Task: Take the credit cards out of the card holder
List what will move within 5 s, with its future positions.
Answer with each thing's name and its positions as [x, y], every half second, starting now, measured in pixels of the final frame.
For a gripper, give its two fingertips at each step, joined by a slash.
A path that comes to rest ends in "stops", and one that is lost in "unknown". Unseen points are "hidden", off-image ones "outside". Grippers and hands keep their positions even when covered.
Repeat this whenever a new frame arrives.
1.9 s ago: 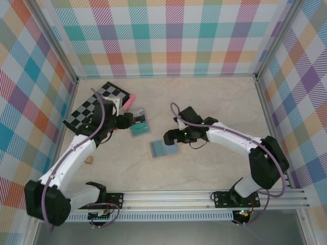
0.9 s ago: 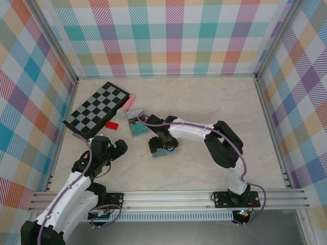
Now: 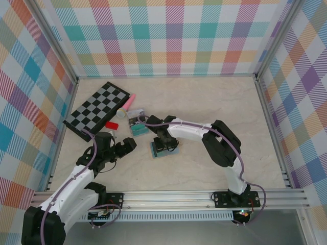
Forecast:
left gripper: [132, 141]/[135, 147] [136, 143]/[138, 148] [148, 145]/[150, 150] [153, 146]/[154, 151] [153, 147]/[154, 151] [158, 144]/[160, 149] [166, 141]/[167, 146] [162, 142]/[164, 147] [150, 145]/[151, 149] stops
right gripper: [156, 144]/[157, 151] [159, 144]/[160, 150] [160, 144]/[161, 150] [164, 143]/[165, 149] [171, 138]/[172, 144] [174, 135]/[174, 141] [175, 137]/[175, 142] [172, 138]/[172, 144] [161, 140]/[161, 146] stops

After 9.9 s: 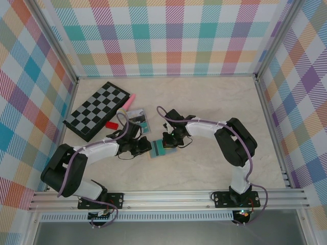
teal card with black stripe: [159, 148] [159, 148] [158, 148] [160, 139] [162, 130] [158, 129] [156, 128] [138, 127] [136, 127] [139, 123] [138, 124]
left gripper: [149, 145]/[150, 150] [150, 145]/[151, 150] [150, 145]/[151, 150] [154, 138]/[148, 146] [158, 129]/[145, 143] [159, 127]/[153, 134] [155, 127]/[154, 129] [137, 128]/[137, 130] [135, 128]/[134, 130] [138, 122]/[138, 124] [137, 123]/[137, 125]
right gripper: [163, 144]/[165, 148] [160, 143]/[166, 148] [161, 144]/[163, 148] [163, 137]/[165, 139] [166, 129]/[167, 131] [162, 127]/[163, 129] [162, 126]/[169, 133] [173, 125]/[176, 131] [177, 129]/[179, 135] stops

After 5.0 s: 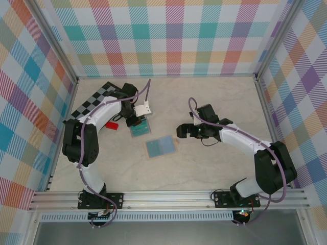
left gripper: [137, 123]/[137, 125] [136, 122]/[137, 126] [138, 119]/[139, 124] [137, 120]/[134, 127] [133, 135]/[132, 142] [131, 135]/[132, 141] [131, 139]/[132, 145] [136, 137]/[138, 142] [144, 140]/[146, 145] [149, 144]/[150, 149] [150, 144]/[151, 149]
right gripper: [178, 130]/[180, 137] [178, 130]/[180, 137] [178, 130]/[180, 137] [177, 130]/[179, 137] [157, 139]/[160, 146] [148, 150]/[151, 157] [148, 149]/[151, 156] [152, 148]/[154, 155] [154, 147]/[156, 153] [156, 146]/[157, 152] [163, 143]/[165, 150]

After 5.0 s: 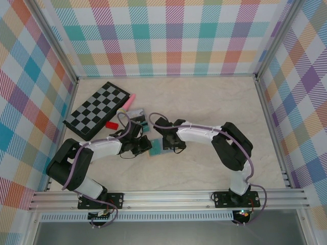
teal card with chip: [154, 148] [155, 147] [155, 147] [155, 148] [155, 148] [155, 148] [155, 147] [156, 147] [159, 145] [168, 140] [166, 130]
left gripper: [150, 144]/[151, 149] [151, 144]/[152, 148] [147, 143]/[149, 147] [147, 144]/[149, 148] [148, 145]/[149, 149] [148, 145]/[149, 150] [148, 145]/[149, 150] [148, 145]/[149, 150] [148, 145]/[149, 150] [145, 141]/[143, 147] [150, 133]/[140, 145]
right gripper: [163, 143]/[165, 150] [170, 138]/[170, 143] [162, 139]/[162, 145] [158, 140]/[159, 146] [158, 143]/[160, 148] [158, 144]/[159, 149] [159, 144]/[160, 148] [160, 144]/[160, 147] [162, 143]/[163, 145] [170, 138]/[170, 140] [169, 129]/[170, 131]

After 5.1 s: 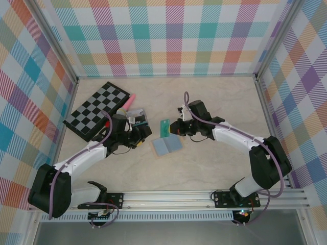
teal card with chip: [165, 128] [160, 126] [158, 124] [151, 122] [141, 119] [140, 121] [141, 125] stops
left gripper: [151, 132]/[140, 145] [155, 126]/[145, 137] [156, 123]/[149, 131] [149, 121]/[146, 126] [140, 119]/[139, 121] [140, 121]/[139, 123] [139, 125]/[140, 127] [137, 125]/[138, 127] [137, 120]/[136, 125] [138, 114]/[133, 122] [135, 123]/[133, 130]
right gripper: [169, 128]/[170, 130] [165, 126]/[165, 128] [163, 125]/[166, 128] [169, 124]/[178, 131] [178, 123]/[189, 130] [182, 122]/[190, 129] [183, 122]/[191, 129] [182, 122]/[191, 129] [177, 126]/[183, 132] [169, 131]/[171, 138] [159, 140]/[162, 147]

